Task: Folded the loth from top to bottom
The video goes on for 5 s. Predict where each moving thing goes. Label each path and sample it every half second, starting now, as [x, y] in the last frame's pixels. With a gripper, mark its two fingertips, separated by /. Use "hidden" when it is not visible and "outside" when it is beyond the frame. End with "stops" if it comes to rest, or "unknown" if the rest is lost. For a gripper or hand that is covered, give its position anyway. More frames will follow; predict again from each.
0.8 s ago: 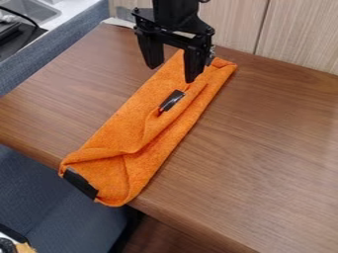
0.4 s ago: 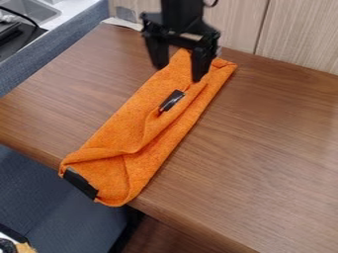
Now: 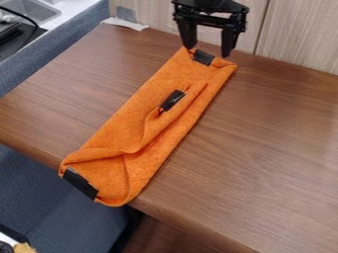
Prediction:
orange cloth: [146, 129] [146, 129] [146, 129] [146, 128] [147, 126] [147, 124] [147, 120] [139, 132] [133, 142] [130, 148] [129, 144]
black robot gripper: [190, 49]/[226, 57] [194, 54]/[222, 60] [199, 59]/[219, 63] [203, 61]/[216, 64] [205, 53]/[215, 55] [207, 44]/[213, 46] [205, 41]/[211, 42] [175, 74]/[180, 76] [153, 103]/[158, 104] [146, 119]/[151, 121] [143, 114]/[161, 118]

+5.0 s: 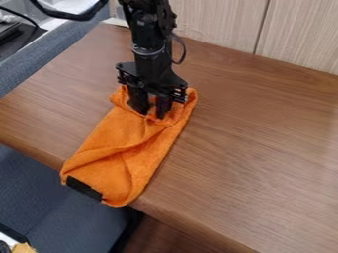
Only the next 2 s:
orange cloth: [129, 144] [129, 139] [128, 136] stops
black robot gripper: [143, 114]/[161, 118] [143, 83]/[172, 90] [142, 60]/[179, 69] [142, 51]/[179, 59] [142, 41]/[180, 49]

